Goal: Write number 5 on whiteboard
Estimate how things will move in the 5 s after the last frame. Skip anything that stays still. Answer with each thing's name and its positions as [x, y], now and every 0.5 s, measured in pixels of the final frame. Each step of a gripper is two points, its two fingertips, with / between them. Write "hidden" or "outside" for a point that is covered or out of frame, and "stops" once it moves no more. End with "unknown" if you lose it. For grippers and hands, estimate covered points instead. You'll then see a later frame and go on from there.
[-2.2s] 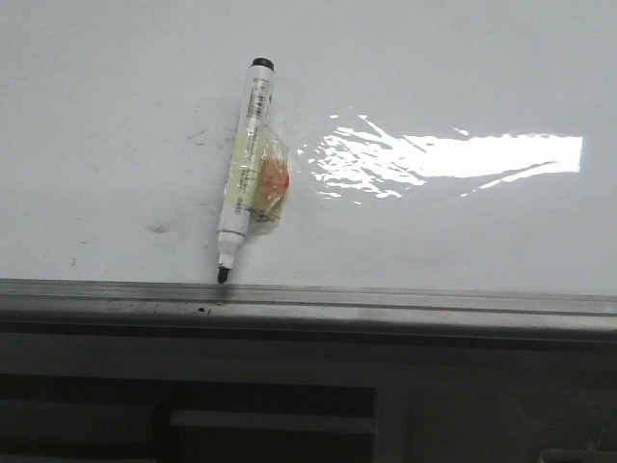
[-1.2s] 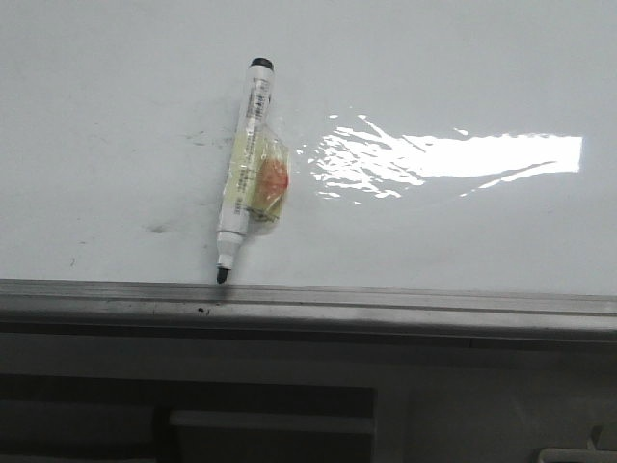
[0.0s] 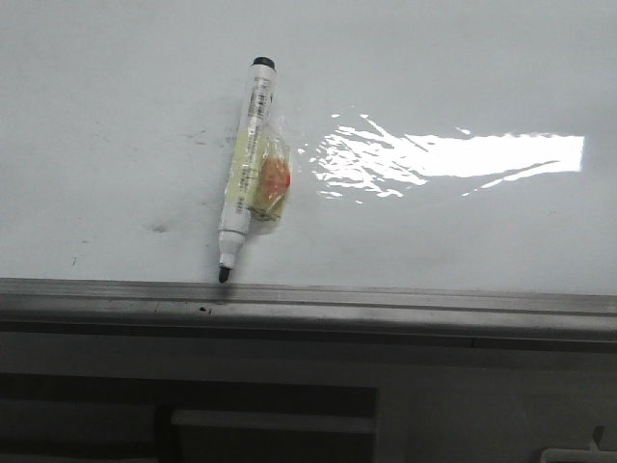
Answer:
white marker with taped red magnet: [248, 169] [248, 169] [249, 169] [313, 141] [409, 124] [420, 165] [445, 106] [450, 116] [463, 106] [520, 30] [489, 2]
left gripper: outside outside [261, 211]/[224, 189] [306, 200]/[285, 206] [339, 233]/[321, 174] [334, 274]/[317, 205] [361, 230]/[341, 159] [383, 232]/[353, 141] [405, 185]/[372, 106] outside outside
right gripper: outside outside outside outside outside [432, 101]/[549, 64] [432, 205]/[477, 96] [423, 165]/[450, 88] [439, 109]/[445, 63] outside outside

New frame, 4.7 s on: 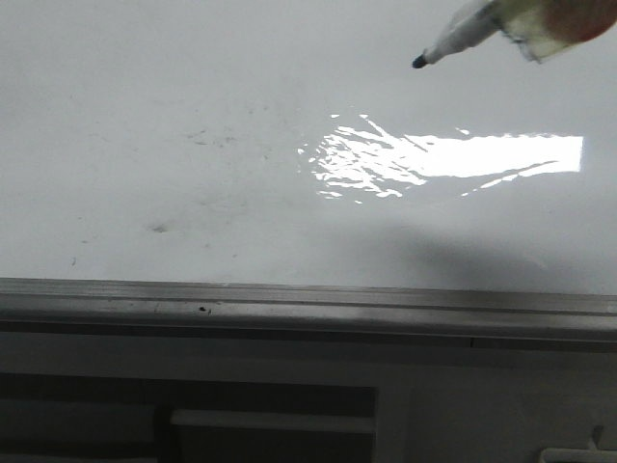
white marker with taped red magnet: [545, 2] [451, 2] [460, 53] [469, 103] [516, 175] [457, 87] [453, 47] [455, 37] [517, 19] hidden hidden
right gripper: outside outside outside [447, 96]/[463, 75] [499, 168]/[511, 145] [436, 75]/[451, 56] [440, 37]/[454, 19] [440, 27]/[455, 8] [507, 12]/[521, 0] outside outside

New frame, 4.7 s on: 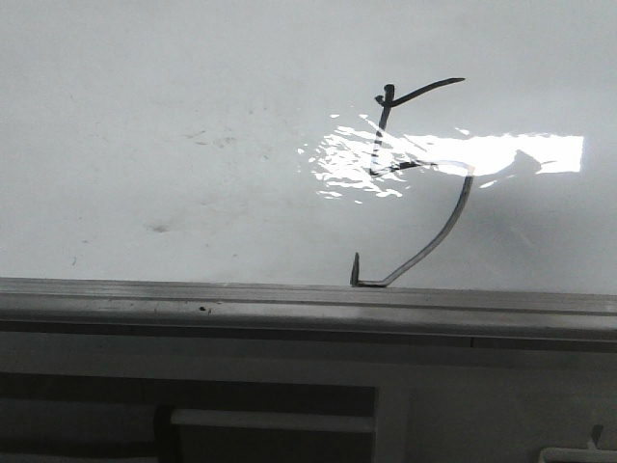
white marker with taped red magnet: hidden hidden [391, 47] [410, 125] [409, 130] [326, 81] [289, 98] [293, 105] [300, 115] stops
left gripper: outside outside [360, 191]/[321, 117] [368, 239]/[337, 174] [374, 249]/[342, 188] [353, 125]/[316, 153] [346, 94]/[307, 169] [347, 85]/[278, 146] [339, 75]/[228, 108] outside outside
right gripper: outside outside [404, 35]/[413, 10] [399, 123]/[405, 63] [426, 123]/[434, 39] outside outside outside outside outside outside

